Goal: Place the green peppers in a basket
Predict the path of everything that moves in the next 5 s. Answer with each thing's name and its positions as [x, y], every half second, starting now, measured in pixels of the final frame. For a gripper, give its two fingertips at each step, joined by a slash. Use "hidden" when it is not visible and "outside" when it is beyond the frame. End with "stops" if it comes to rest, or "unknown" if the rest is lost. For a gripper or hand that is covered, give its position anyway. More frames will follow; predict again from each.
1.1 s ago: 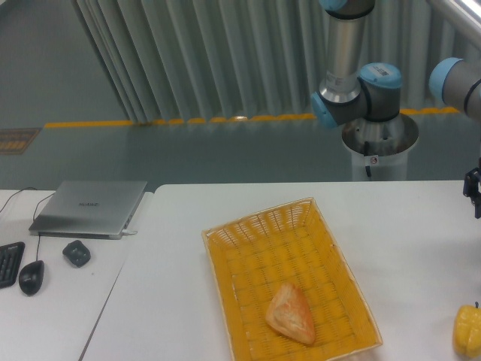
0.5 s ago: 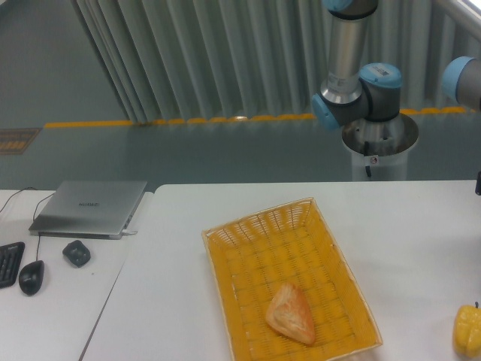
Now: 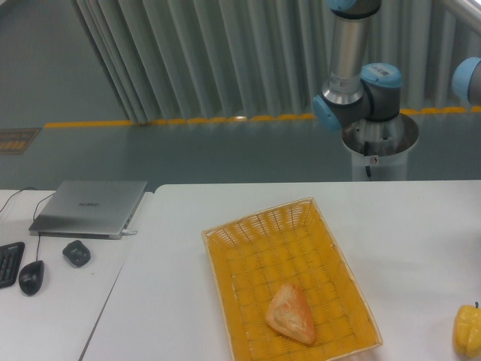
green bell pepper: hidden hidden hidden hidden hidden hidden hidden hidden hidden [465, 226] [414, 226]
gripper: outside outside outside outside outside outside outside outside outside outside [429, 231]/[419, 225]

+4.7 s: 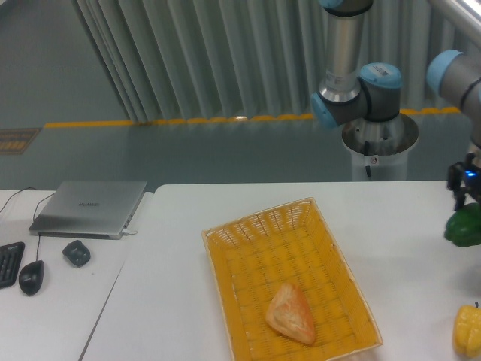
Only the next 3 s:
green bell pepper: [465, 226] [389, 226] [319, 225] [275, 235] [248, 259] [250, 262] [250, 262]
gripper: [479, 226]/[470, 219] [400, 232]/[389, 225] [321, 225]/[312, 218] [301, 232]/[276, 207] [307, 234]/[280, 210] [347, 238]/[319, 217] [407, 246]/[375, 224]

